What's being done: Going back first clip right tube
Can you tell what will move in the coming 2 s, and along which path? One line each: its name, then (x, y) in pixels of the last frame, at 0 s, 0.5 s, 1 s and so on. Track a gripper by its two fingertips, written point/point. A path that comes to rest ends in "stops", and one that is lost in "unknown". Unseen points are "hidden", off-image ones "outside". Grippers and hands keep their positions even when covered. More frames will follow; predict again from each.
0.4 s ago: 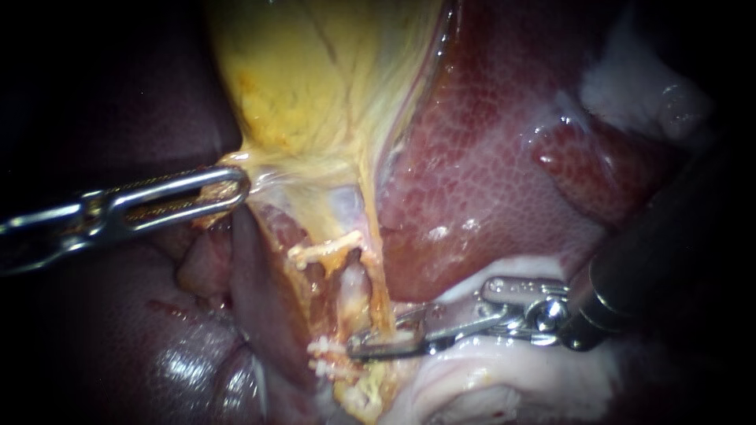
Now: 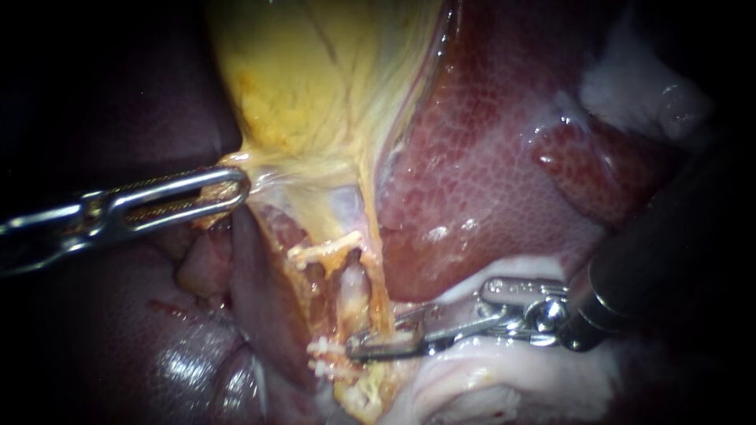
white surgical clip: (383, 340) (383, 329) (383, 326) (384, 324) (388, 324)
yellow gallbladder: (324, 92) (324, 92) (324, 94) (331, 94) (346, 92)
left gripper: (243, 176)/(248, 187) (243, 177)/(248, 188) (245, 180)/(250, 191) (263, 183)/(268, 194) (307, 185)/(312, 198)
right gripper: (351, 354)/(350, 342) (351, 368)/(346, 308) (404, 317)/(397, 253) (445, 284)/(436, 214) (467, 277)/(457, 201)

